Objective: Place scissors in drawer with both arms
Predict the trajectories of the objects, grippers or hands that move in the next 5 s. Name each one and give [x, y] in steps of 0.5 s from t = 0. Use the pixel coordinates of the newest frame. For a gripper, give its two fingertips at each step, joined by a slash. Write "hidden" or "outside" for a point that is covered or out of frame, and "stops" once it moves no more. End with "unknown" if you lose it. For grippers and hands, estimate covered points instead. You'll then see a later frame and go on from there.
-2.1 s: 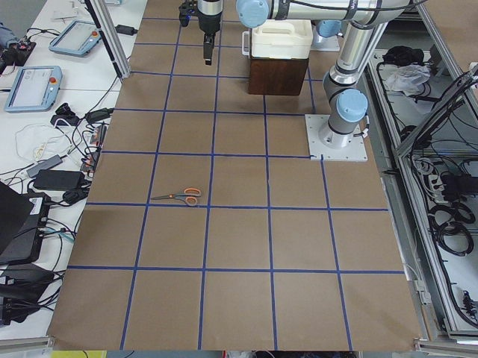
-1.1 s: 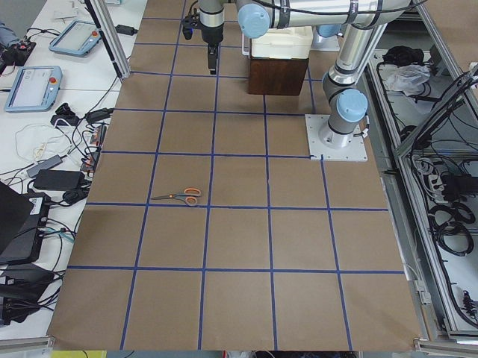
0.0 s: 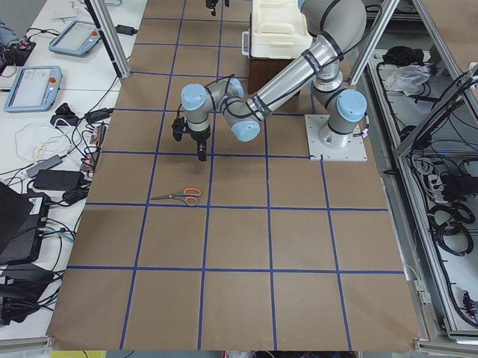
orange-handled scissors: [181, 197] [181, 197] [181, 197] [181, 197] [181, 197] [181, 197] [181, 197] [182, 197] [183, 196] [182, 191] [180, 182]
robot's left gripper: [205, 159]/[205, 142] [191, 186]/[190, 169] [179, 198]/[179, 181] [175, 204]/[177, 186] [175, 203]/[176, 185] [176, 203]/[178, 185] [177, 203]/[179, 187] [178, 200]/[179, 191] [179, 199]/[179, 192] [177, 196]/[177, 190] [175, 186]/[176, 180]
robot's right gripper: [215, 16]/[227, 8] [217, 34]/[232, 26] [221, 46]/[238, 38] [228, 48]/[244, 40] [231, 49]/[247, 40] [233, 51]/[248, 42] [233, 53]/[248, 44] [233, 55]/[248, 45] [232, 55]/[247, 46] [227, 55]/[242, 46] [223, 55]/[238, 46]

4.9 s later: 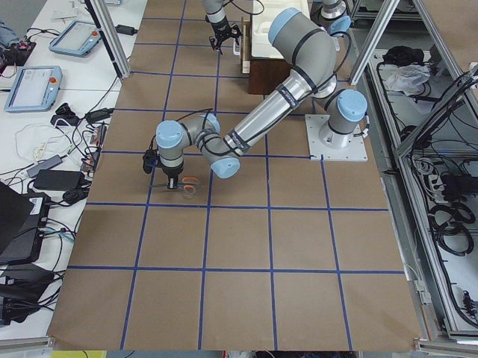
orange-handled scissors: [180, 185] [181, 154] [182, 123] [185, 102] [190, 88] [194, 76] [200, 64] [205, 54] [206, 53] [209, 51] [214, 46]
wooden drawer with white handle: [258, 49] [254, 49] [250, 49] [246, 49] [243, 49] [240, 49] [237, 49] [235, 49] [232, 49] stops
robot's left gripper: [175, 188]/[175, 182] [173, 159]/[175, 153] [172, 119]/[177, 114] [181, 94]/[187, 91] [186, 84]/[193, 83] [191, 73]/[198, 73] [200, 58]/[207, 58] [204, 52]/[211, 52] [205, 51]/[212, 51] [207, 48]/[214, 48] [214, 41]/[220, 41]
robot's right gripper: [224, 55]/[239, 46] [219, 54]/[234, 46] [214, 55]/[229, 47] [209, 54]/[225, 46] [206, 54]/[221, 46] [202, 54]/[217, 46] [200, 54]/[215, 46] [198, 55]/[212, 47] [196, 53]/[211, 45] [195, 51]/[210, 44] [195, 40]/[210, 33]

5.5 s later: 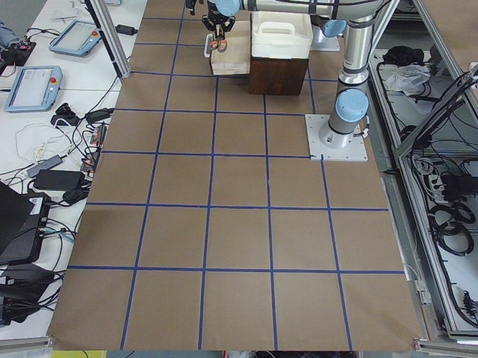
orange-handled scissors: [219, 42] [224, 42] [230, 43] [233, 44] [234, 49] stops
robot's left gripper: [217, 39]/[224, 39] [222, 36]/[229, 37] [229, 41]/[235, 41] [232, 42]/[238, 42] [233, 43]/[239, 43] [228, 40]/[244, 40] [225, 35]/[241, 34] [210, 32]/[227, 28] [207, 25]/[218, 15] [212, 37]/[213, 23] [218, 42]/[215, 27]
robot's right gripper: [194, 17]/[202, 6] outside outside outside outside outside outside stops

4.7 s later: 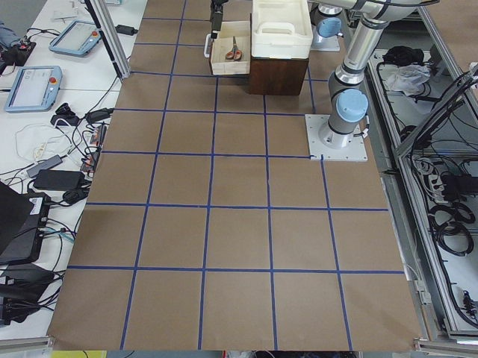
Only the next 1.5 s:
robot's left gripper: [213, 40]/[212, 25] [220, 44]/[217, 29] [224, 46]/[223, 31] [224, 46]/[224, 32]

